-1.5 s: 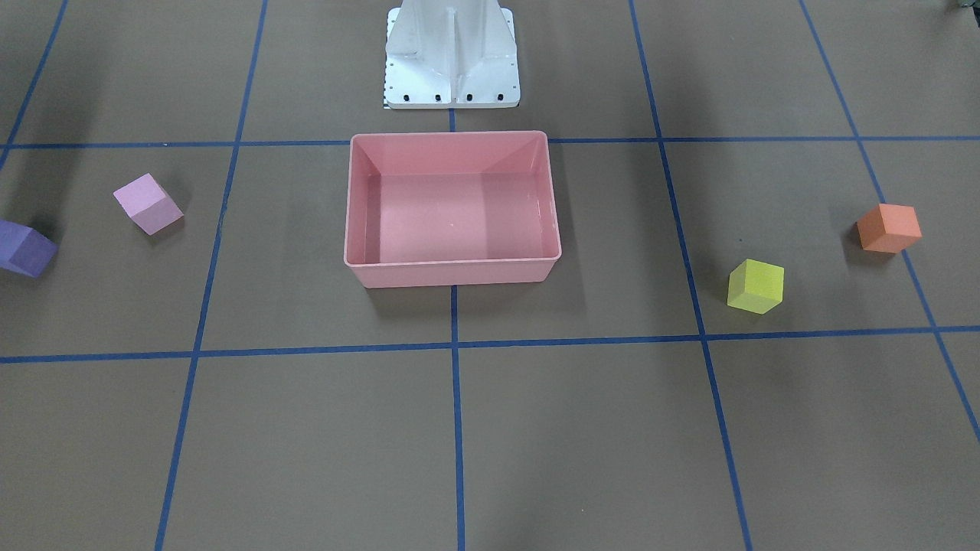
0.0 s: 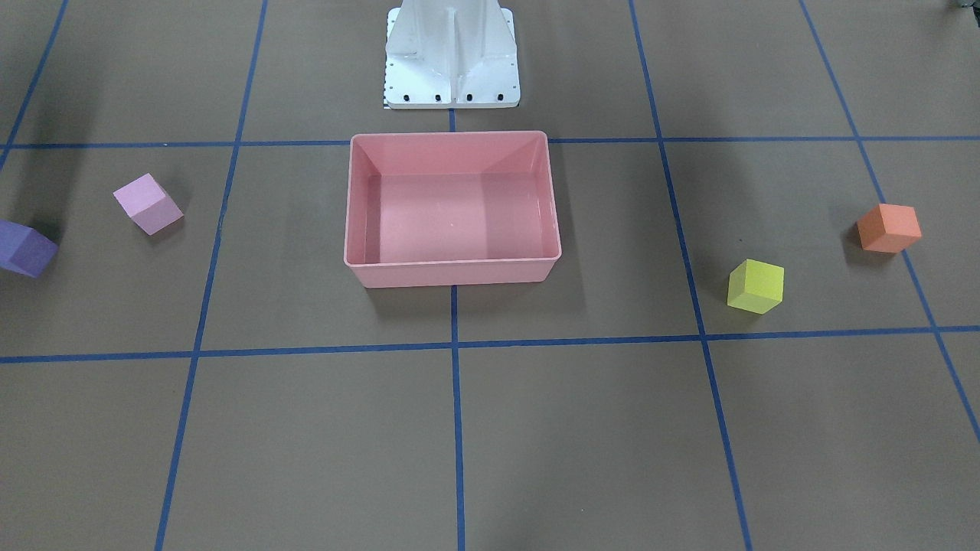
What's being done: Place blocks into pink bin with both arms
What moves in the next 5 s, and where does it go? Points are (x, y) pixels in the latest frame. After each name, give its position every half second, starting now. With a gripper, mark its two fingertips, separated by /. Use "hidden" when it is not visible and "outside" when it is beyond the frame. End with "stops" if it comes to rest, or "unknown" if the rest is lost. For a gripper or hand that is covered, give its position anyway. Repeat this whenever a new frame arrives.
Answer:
yellow block: (755, 286) (755, 286) (755, 286) (755, 286) (755, 286) (740, 278) (684, 249) (625, 220) (500, 180) (467, 184) (447, 190)
robot's left gripper: outside (962, 240)/(901, 212) (835, 265)/(780, 247) (797, 286)/(743, 272) (783, 290)/(730, 276) (769, 297)/(723, 284) (736, 285)/(702, 273) (639, 228)/(600, 218) (514, 187)/(476, 180) (505, 169)/(449, 158) (620, 186)/(559, 169)
robot's right gripper: outside outside outside outside outside outside outside outside outside outside (56, 171)/outside

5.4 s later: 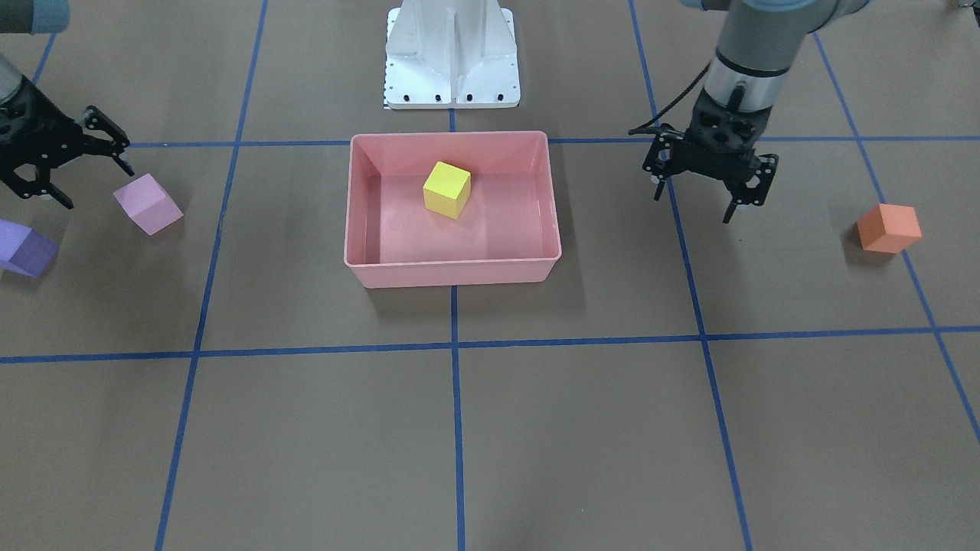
light pink block: (149, 204) (149, 204) (149, 204) (151, 204) (175, 201) (210, 197) (292, 176) (344, 197) (393, 224) (436, 248) (436, 248)
robot's left gripper: (723, 220)/(660, 199) (750, 224)/(687, 202) (750, 224)/(688, 202) (749, 224)/(687, 201) (780, 230)/(715, 206) (902, 247)/(833, 218) (970, 241)/(904, 210) outside/(927, 203) outside/(933, 182) outside/(935, 181) outside/(931, 196)
robot's right gripper: (131, 176)/(74, 205) (167, 183)/(114, 210) (169, 192)/(116, 215) (175, 199)/(125, 218) (186, 197)/(150, 212) (235, 199)/(198, 210) (316, 182)/(276, 187) (399, 176)/(358, 176) (443, 173)/(383, 173) (426, 178)/(363, 181) (340, 187)/(270, 197)

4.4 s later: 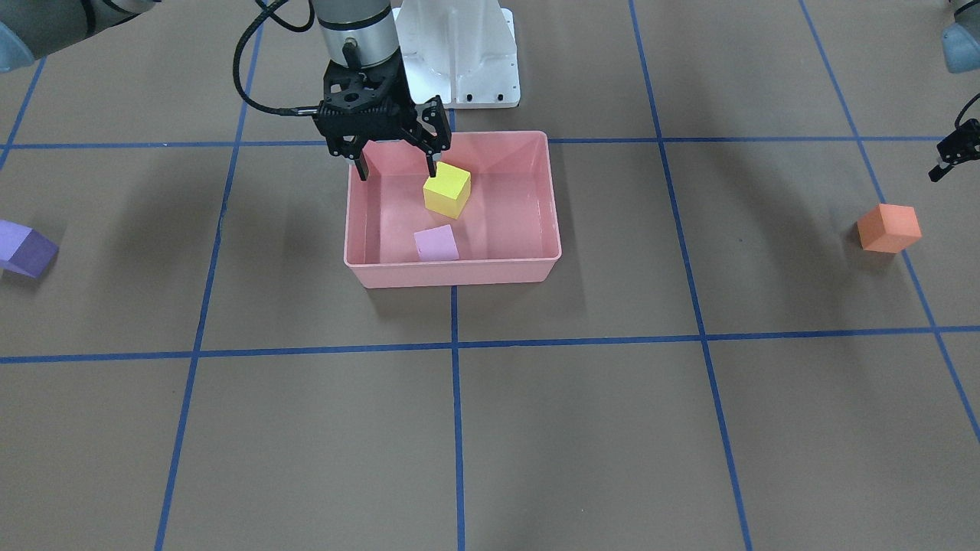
orange block: (888, 228) (888, 228) (888, 228) (888, 228) (888, 228) (880, 227) (852, 224) (823, 221) (690, 203) (538, 187) (478, 234)
robot's left gripper: outside/(934, 180) outside/(933, 194) (950, 215)/(901, 208) (928, 226)/(878, 217) (922, 229)/(871, 220) (916, 235)/(869, 226) (894, 246)/(859, 237) (851, 234)/(812, 224) (722, 203)/(681, 194) (554, 185)/(512, 180) (525, 179)/(465, 173)
robot's right gripper: (430, 176)/(368, 180) (351, 186)/(282, 196) (256, 190)/(181, 206) (220, 196)/(143, 213) (210, 198)/(133, 215) (196, 200)/(118, 218) (113, 205)/(29, 228) outside outside outside outside

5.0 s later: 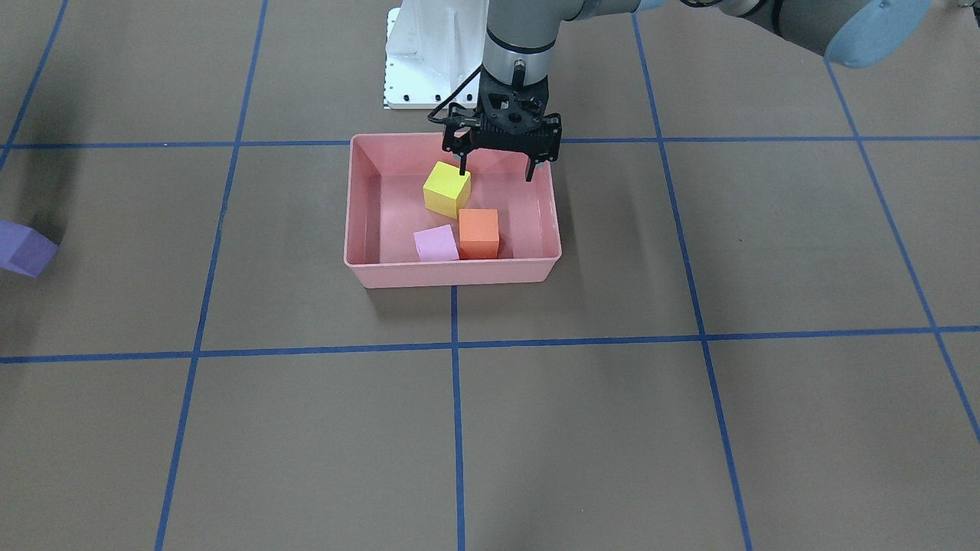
purple block: (21, 248) (21, 248) (21, 248) (21, 248) (21, 248) (30, 247) (59, 245) (116, 241) (193, 225) (287, 196) (382, 167)
robot's left gripper: (525, 179)/(465, 173) (524, 175)/(464, 168) (523, 174)/(463, 167) (523, 174)/(463, 167) (523, 174)/(463, 167) (529, 174)/(469, 165) (643, 191)/(580, 176) (797, 210)/(732, 189) (956, 197)/(886, 172) outside outside
robot's right gripper: outside outside (12, 238)/outside (28, 246)/outside (37, 250)/outside (40, 255)/(2, 251) (76, 248)/(40, 248) (137, 251)/(99, 253) (216, 230)/(175, 232) (331, 200)/(291, 200) (405, 174)/(365, 173)

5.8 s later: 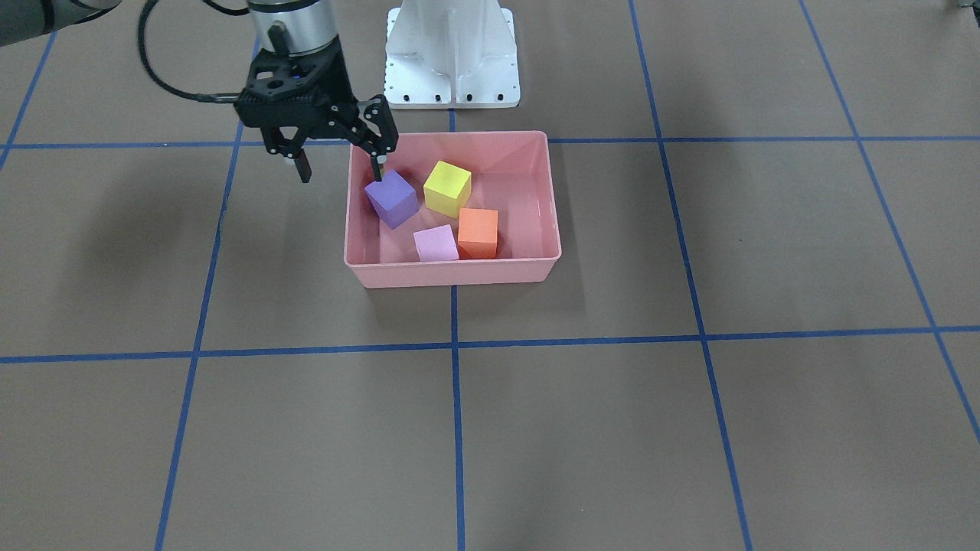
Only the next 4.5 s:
robot's right gripper: (379, 180)/(313, 181) (216, 221)/(135, 233) (8, 255)/outside outside outside outside stops

